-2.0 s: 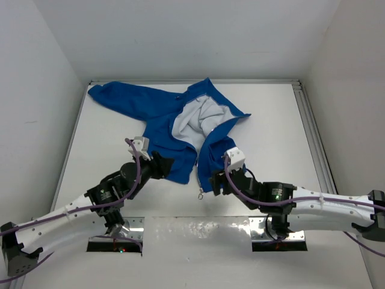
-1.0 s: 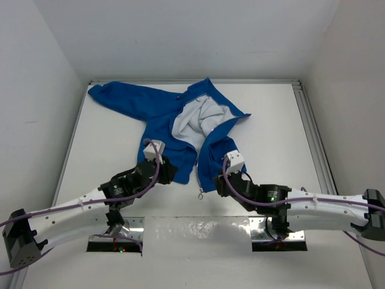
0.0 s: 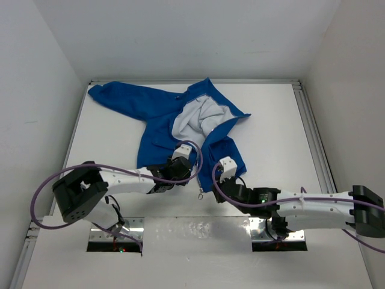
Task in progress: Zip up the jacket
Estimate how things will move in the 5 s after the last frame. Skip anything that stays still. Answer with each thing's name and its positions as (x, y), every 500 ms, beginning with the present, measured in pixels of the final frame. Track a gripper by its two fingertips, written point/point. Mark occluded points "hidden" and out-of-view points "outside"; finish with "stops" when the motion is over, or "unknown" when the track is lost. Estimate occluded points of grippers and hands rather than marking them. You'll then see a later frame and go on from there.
robot's left gripper: (175, 172)/(183, 175) (183, 171)/(185, 171) (179, 169)/(181, 169) (175, 165)/(176, 166) (176, 166)/(177, 166) (176, 168)/(177, 168) (174, 169)/(180, 171) (175, 170)/(181, 172) (174, 168)/(182, 170) (172, 167)/(180, 170) (179, 170)/(185, 174)
robot's right gripper: (210, 186)/(211, 186) (210, 188)/(211, 187) (207, 189)/(209, 188) (186, 172)/(195, 171) (176, 173)/(181, 172) (178, 169)/(180, 168) (179, 165)/(180, 165) (180, 166)/(181, 166) (182, 170)/(183, 170) stops

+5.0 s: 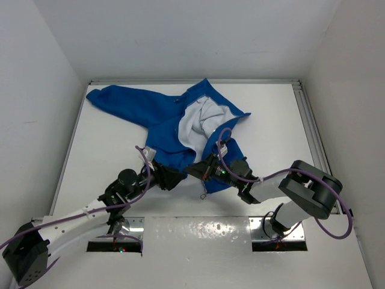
robot's left gripper: (178, 169)/(185, 174) (182, 172)/(183, 173) (176, 166)/(177, 167) (173, 162)/(174, 162) (174, 161)/(175, 162) (173, 161)/(174, 162) (173, 161)/(174, 161) (172, 161)/(173, 161) (176, 163)/(177, 163) (181, 158)/(182, 158) (185, 154)/(186, 154)
robot's right gripper: (184, 169)/(184, 169) (184, 169)/(184, 169) (185, 167)/(188, 169) (206, 180)/(206, 180) (216, 189)/(219, 188) (211, 190)/(217, 187) (210, 189)/(214, 187) (209, 190)/(210, 190) (205, 177)/(206, 177) (204, 161)/(205, 161) (200, 161)/(201, 161)

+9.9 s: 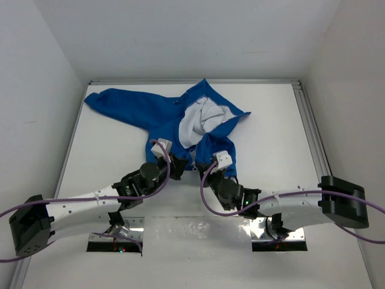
blue jacket with grey lining: (180, 127) (180, 127) (180, 127) (180, 127) (180, 127) (180, 127) (180, 127) (179, 127) (181, 131) (181, 134) (182, 136)
robot's left gripper: (187, 159)/(188, 159) (187, 160)/(188, 160) (185, 158)/(187, 158) (186, 159)/(188, 160) (187, 160)/(188, 160) (188, 161)/(189, 162) (189, 162)/(190, 163) (189, 166)/(190, 167) (191, 175)/(193, 175) (191, 183)/(192, 183) (191, 187)/(192, 187)
robot's right gripper: (198, 163)/(199, 163) (198, 164)/(198, 163) (198, 165)/(199, 164) (198, 164)/(199, 164) (198, 164)/(199, 164) (197, 161)/(198, 161) (197, 162)/(198, 161) (194, 162)/(195, 162) (193, 158)/(194, 158) (195, 167)/(196, 167) (199, 205)/(206, 202)

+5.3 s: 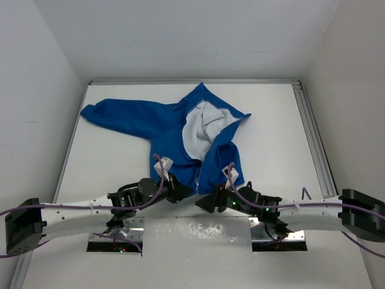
robot's left gripper: (192, 189)/(193, 189) (193, 190)/(194, 190) (193, 191)/(194, 192) (192, 191)/(193, 192) (192, 191)/(193, 191) (191, 192)/(192, 192) (190, 193)/(191, 193) (188, 193)/(189, 194) (188, 196)/(189, 197) (180, 183)/(181, 184) (164, 178)/(165, 178)
robot's right gripper: (196, 203)/(202, 200) (193, 201)/(200, 198) (192, 200)/(198, 198) (191, 199)/(196, 197) (194, 201)/(196, 200) (194, 202)/(195, 202) (193, 196)/(194, 196) (189, 184)/(189, 184) (193, 157)/(194, 157) (211, 87)/(212, 87) (237, 64)/(237, 64)

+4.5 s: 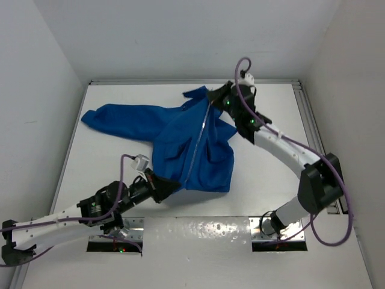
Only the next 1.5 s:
blue jacket with grey lining: (182, 141) (185, 140) (188, 138) (190, 137)
robot's left gripper: (181, 184)/(182, 185) (165, 178)/(166, 178) (152, 160)/(171, 160) (145, 153)/(162, 154)
robot's right gripper: (210, 92)/(210, 92) (237, 64)/(237, 64) (247, 57)/(260, 70) (256, 118)/(270, 122)

